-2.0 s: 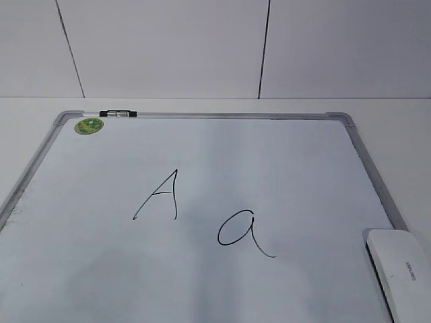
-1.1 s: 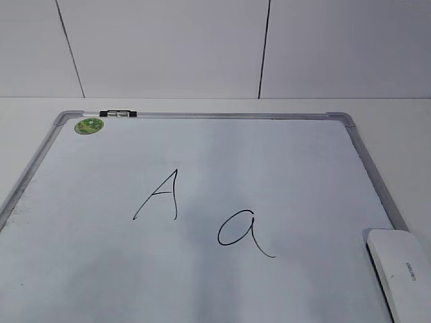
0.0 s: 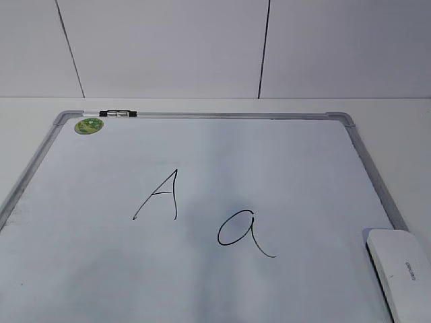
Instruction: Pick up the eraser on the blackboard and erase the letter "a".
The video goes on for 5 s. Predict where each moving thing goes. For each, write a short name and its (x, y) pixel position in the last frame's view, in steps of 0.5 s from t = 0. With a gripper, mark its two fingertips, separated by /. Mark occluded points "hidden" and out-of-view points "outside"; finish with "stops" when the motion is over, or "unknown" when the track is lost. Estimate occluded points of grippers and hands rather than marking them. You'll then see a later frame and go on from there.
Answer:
robot's right gripper: outside outside outside outside outside outside outside outside outside outside (430, 262)/outside

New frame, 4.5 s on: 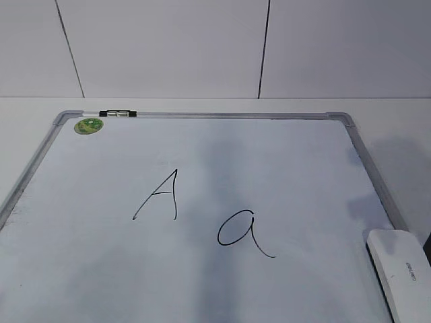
robot's right gripper: outside (430, 262)/outside (430, 265)/outside (425, 263)/outside (416, 260)/outside (415, 267)/outside (411, 268)/outside (399, 271)/outside (388, 274)/outside (386, 274)/outside (383, 276)/outside

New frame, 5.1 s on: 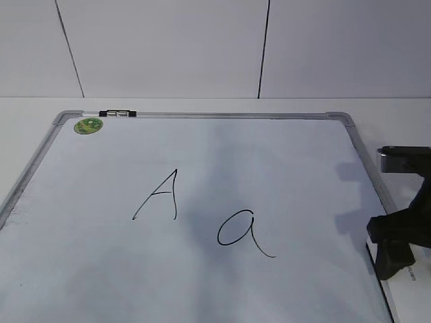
white board eraser: (407, 281) (407, 281) (407, 281) (407, 281) (407, 281) (407, 281) (407, 281) (407, 281) (415, 281) (426, 290) (430, 291)
robot's right gripper: (382, 276)/outside (378, 278)/(430, 276) (378, 281)/(429, 279) (379, 281)/(428, 279) (379, 281)/(428, 279) (379, 285)/(427, 283) (381, 289)/(426, 287) (381, 289)/(425, 287) (386, 282)/(430, 279) (398, 292)/outside (405, 300)/outside

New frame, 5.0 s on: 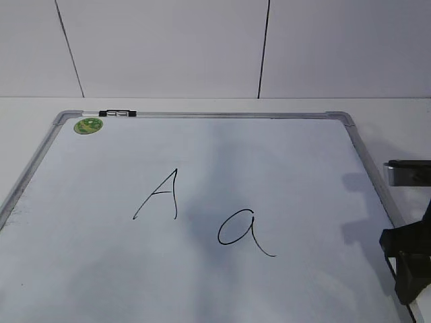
white board eraser: (430, 295) (430, 262) (430, 241) (430, 236) (430, 236) (430, 236) (430, 236) (430, 236) (430, 236) (430, 236) (397, 233)
robot's left gripper: outside outside outside outside outside outside/(13, 165) (12, 175)/(27, 176) (16, 176)/(30, 176) (21, 184)/(30, 184) (24, 184)/(27, 184) (24, 184)/(28, 184)
robot's right gripper: (406, 303)/outside (407, 250)/outside (416, 241)/outside (417, 242)/outside (418, 243)/outside (418, 243)/outside (418, 243)/outside (418, 243)/outside (418, 243)/outside (417, 243)/outside (382, 242)/(427, 233)

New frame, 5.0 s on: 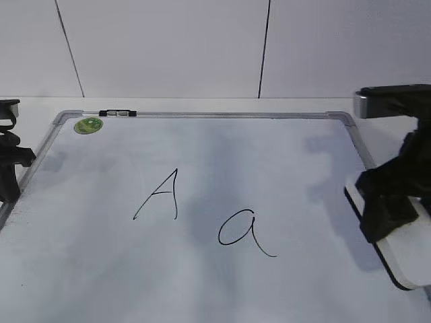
white board eraser: (395, 233) (333, 225) (290, 215) (276, 224) (257, 240) (264, 235) (287, 220) (276, 230) (265, 241) (301, 195) (340, 170)
robot's right gripper: (375, 240)/(420, 231) (305, 228)/(342, 213) (266, 217)/(299, 203) (256, 227)/(287, 210) (210, 269)/(241, 242) (240, 241)/(272, 222) (274, 220)/(307, 207) (230, 259)/(261, 234) (234, 257)/(265, 232) (277, 202)/(310, 184) (310, 174)/(347, 162)

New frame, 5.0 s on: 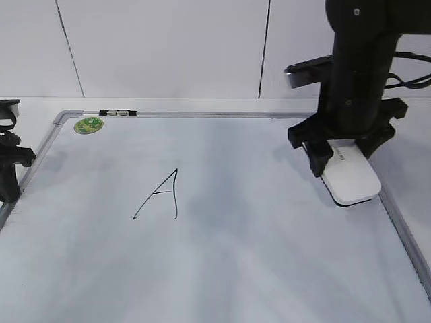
white board eraser: (343, 168) (375, 184) (385, 192) (380, 196) (375, 201) (373, 198) (371, 196) (368, 195) stops
robot's left gripper: (25, 185)/(29, 185) (25, 185)/(29, 185) (25, 185)/(29, 185) (25, 184)/(30, 184) (25, 184)/(30, 184) (25, 184)/(30, 184) (25, 184)/(30, 184) (25, 184)/(30, 184) (25, 184)/(30, 184) (25, 184)/(30, 184) (17, 169)/(34, 170)
robot's right gripper: (315, 173)/(352, 162) (359, 201)/(399, 196) (360, 192)/(401, 190) (352, 200)/(392, 199) (352, 201)/(391, 200) (349, 198)/(388, 197) (347, 195)/(387, 194) (345, 195)/(387, 194) (348, 194)/(390, 192) (345, 163)/(388, 161) (351, 138)/(394, 137)

